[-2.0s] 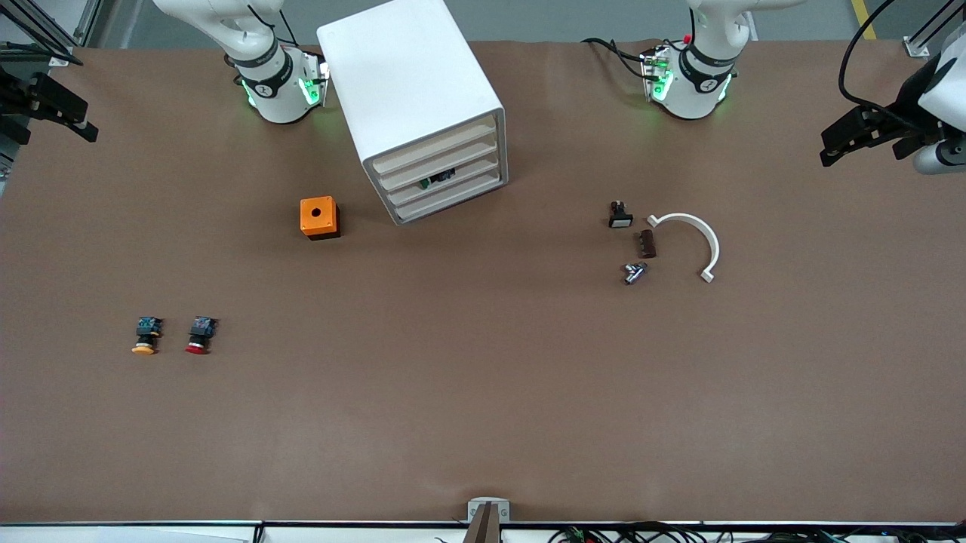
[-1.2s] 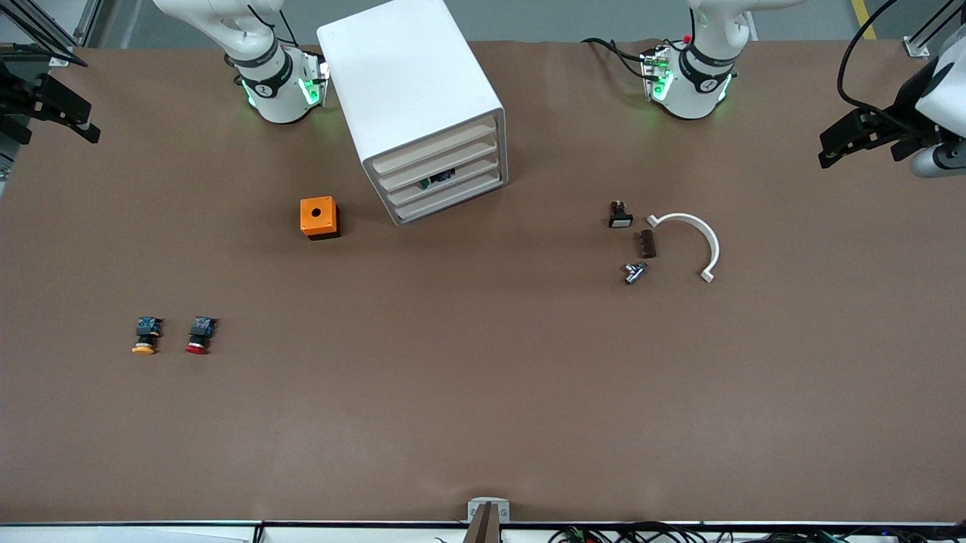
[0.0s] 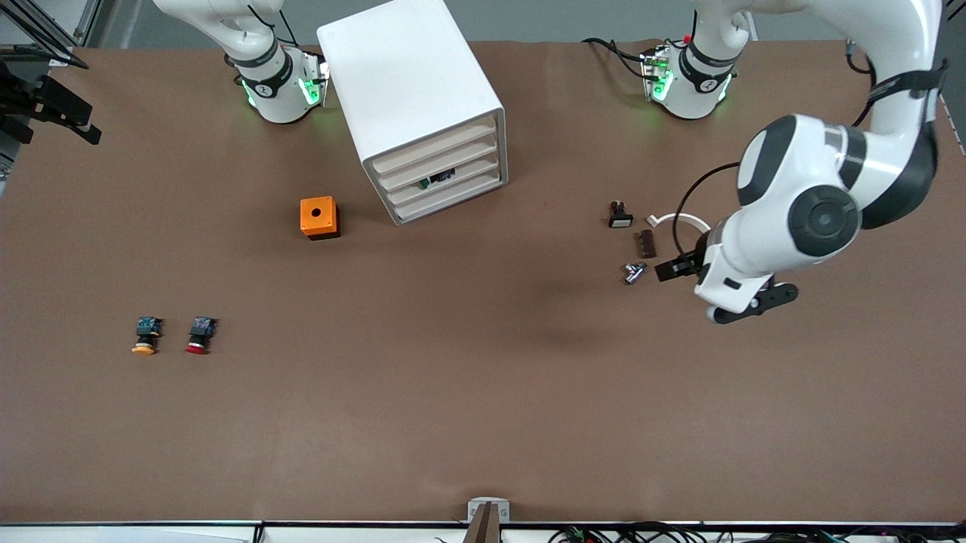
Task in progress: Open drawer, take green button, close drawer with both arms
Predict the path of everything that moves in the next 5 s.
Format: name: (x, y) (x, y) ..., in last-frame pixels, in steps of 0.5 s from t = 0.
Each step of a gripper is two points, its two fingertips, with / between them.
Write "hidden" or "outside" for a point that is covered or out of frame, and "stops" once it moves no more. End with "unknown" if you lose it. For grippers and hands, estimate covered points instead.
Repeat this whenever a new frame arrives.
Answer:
white drawer: (430, 148) (430, 148) (430, 148) (430, 148) (430, 148) (430, 148) (435, 159) (442, 175) (453, 202) (457, 213) (457, 213)
green button: (438, 178) (438, 178) (438, 178) (438, 178) (438, 178) (438, 178) (442, 190) (449, 207) (462, 234) (466, 244) (466, 244)
robot's left gripper: (667, 271)/(714, 255) (598, 282)/(633, 254) (554, 273)/(571, 234) (505, 244)/(507, 206) (483, 221)/(477, 192) (469, 196)/(464, 175) (462, 179)/(461, 174) (470, 199)/(469, 195) (491, 247)/(490, 242) (502, 271)/(497, 245) (557, 314)/(551, 274)
robot's right gripper: (34, 138)/(97, 139) (66, 152)/(124, 153) (83, 193)/(139, 196) (84, 198)/(139, 199) (95, 197)/(147, 197) (103, 203)/(155, 203) (90, 204)/(147, 201) (6, 142)/(80, 137) outside/(71, 131) outside/(63, 205) (143, 221)/(196, 244)

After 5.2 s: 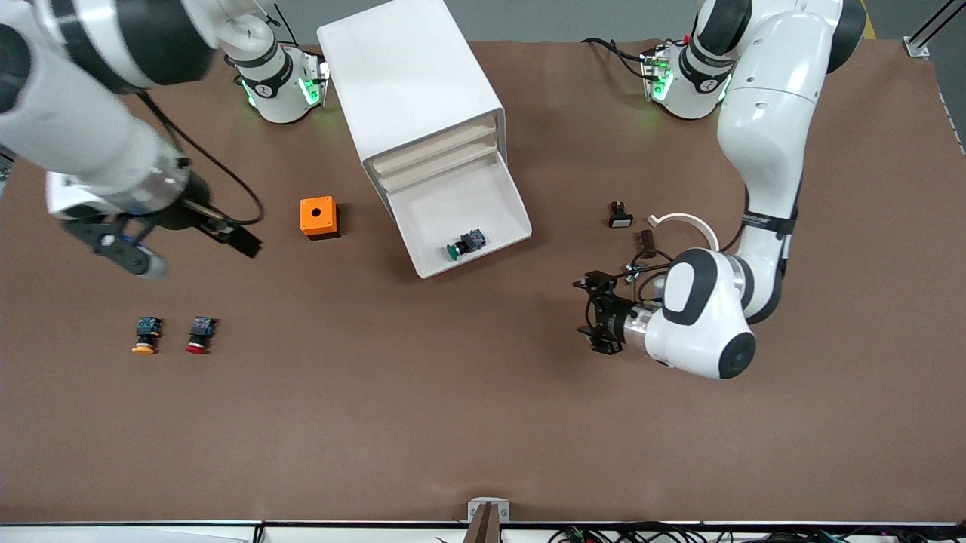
green button: (466, 244) (466, 244) (466, 244) (466, 244) (466, 244) (466, 244) (466, 243) (452, 247) (416, 261) (345, 297) (256, 325)
robot's left gripper: (578, 326)/(573, 284) (613, 334)/(616, 289) (626, 331)/(646, 292) (629, 327)/(663, 296) (627, 318)/(668, 296) (621, 313)/(663, 293) (620, 312)/(661, 292) (615, 310)/(656, 290) (589, 304)/(630, 287) (525, 297)/(564, 283) (484, 275)/(522, 262)
robot's right gripper: (206, 223)/(253, 251) (334, 228)/(366, 262) (411, 221)/(440, 252) (450, 220)/(479, 246) (455, 220)/(483, 246) (460, 219)/(487, 244) (458, 222)/(483, 247) (468, 228)/(480, 240) (454, 228)/(468, 240) (344, 280)/(364, 287) (248, 308)/(268, 311)

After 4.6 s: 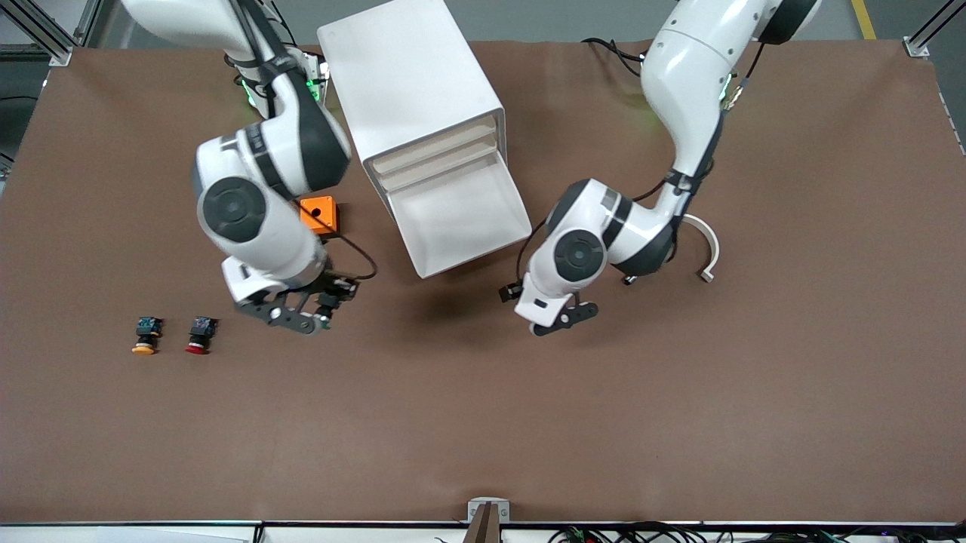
white drawer: (457, 213) (457, 213) (444, 178) (432, 152) stops
green button: (323, 309) (242, 329) (231, 333) (247, 339) (252, 335) stops
robot's left gripper: (513, 294)/(551, 280) (478, 269)/(515, 256) (447, 236)/(483, 222) (428, 206)/(462, 190) (432, 218)/(464, 198) (509, 299)/(544, 276) (610, 328)/(651, 306) (704, 316)/(751, 294) (784, 242)/(844, 228) (817, 164)/(885, 158) (815, 153)/(883, 147)
robot's right gripper: (324, 288)/(344, 294) (237, 310)/(257, 313) (224, 318)/(242, 319) (242, 326)/(258, 327) (245, 321)/(262, 322) (244, 319)/(264, 320) (222, 314)/(262, 316) (178, 320)/(223, 321) (137, 330)/(184, 334) (107, 312)/(156, 316) (96, 308)/(152, 310)

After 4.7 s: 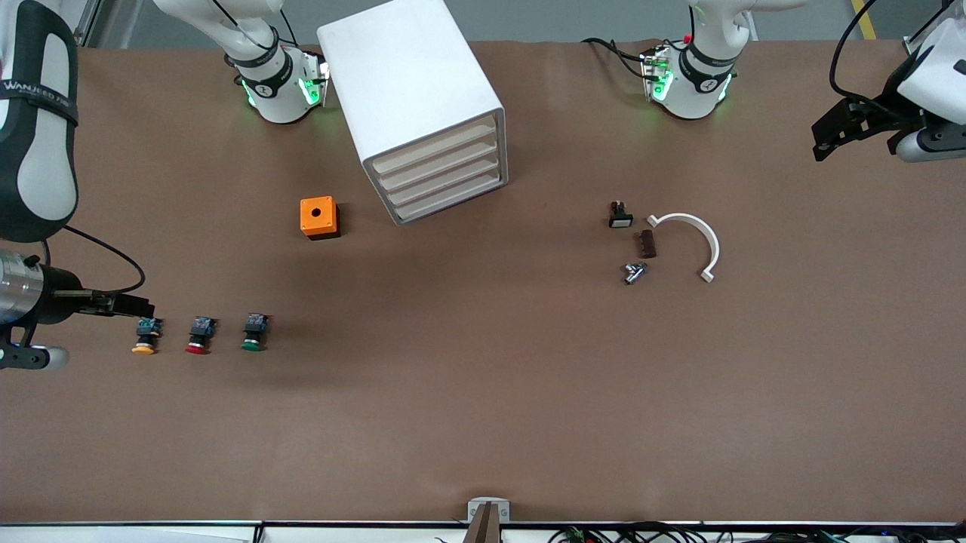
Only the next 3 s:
robot's right gripper: (97, 308)/(149, 312) (78, 297)/(137, 299) (40, 252)/(104, 255) (25, 200)/(91, 203) (35, 193)/(99, 195) (35, 178)/(97, 181) (35, 181)/(97, 184)

